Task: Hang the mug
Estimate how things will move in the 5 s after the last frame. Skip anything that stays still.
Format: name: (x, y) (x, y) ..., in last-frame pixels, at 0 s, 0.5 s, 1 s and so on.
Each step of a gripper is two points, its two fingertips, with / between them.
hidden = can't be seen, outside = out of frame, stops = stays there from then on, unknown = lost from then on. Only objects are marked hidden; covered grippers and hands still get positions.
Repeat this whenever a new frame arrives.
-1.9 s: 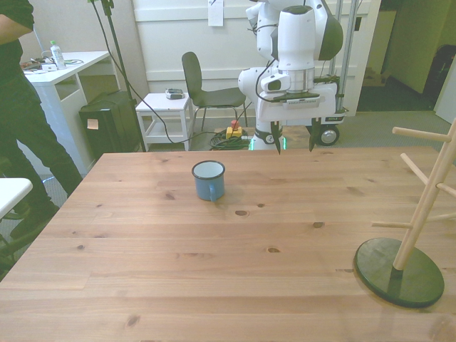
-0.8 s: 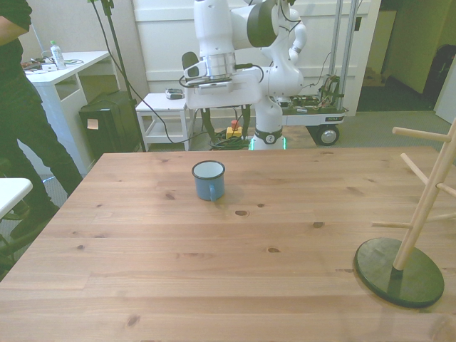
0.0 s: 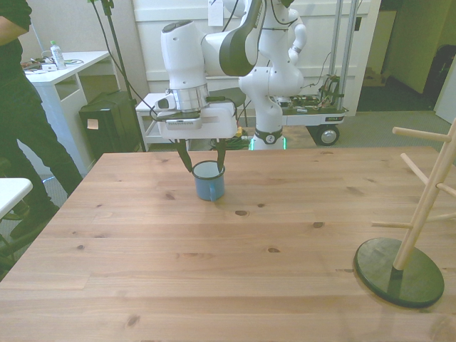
blue enamel mug: (209, 181) (211, 182) (211, 182) (211, 182) (212, 182) (215, 185) (212, 183) (209, 158) (225, 135) (274, 122) (287, 112)
robot gripper: (190, 172)/(220, 172) (189, 178)/(217, 178) (191, 187)/(219, 185) (193, 188)/(216, 187) (197, 190)/(212, 188) (200, 190)/(206, 189) (198, 188)/(202, 187) (192, 166)/(198, 166) (205, 146)/(212, 145) (250, 136)/(258, 134) (263, 125)/(271, 124)

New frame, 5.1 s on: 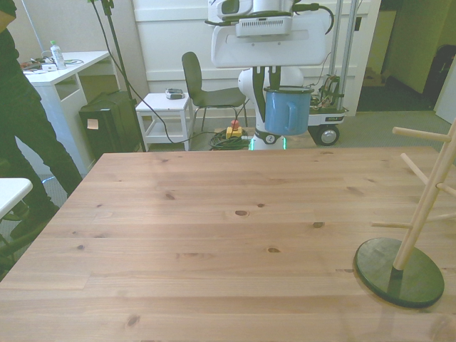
blue enamel mug: (287, 110) (288, 97) (318, 92) (337, 98) (351, 106) (358, 109) (366, 115) (391, 123) (404, 138) (399, 158) (404, 171)
robot gripper: (264, 123)/(272, 122) (263, 111)/(272, 110) (290, 105)/(300, 105) (307, 110)/(318, 110) (321, 117)/(331, 118) (327, 121)/(338, 121) (335, 126)/(345, 126) (357, 131)/(368, 133) (371, 147)/(381, 148) (364, 151)/(374, 152) (328, 141)/(353, 145)

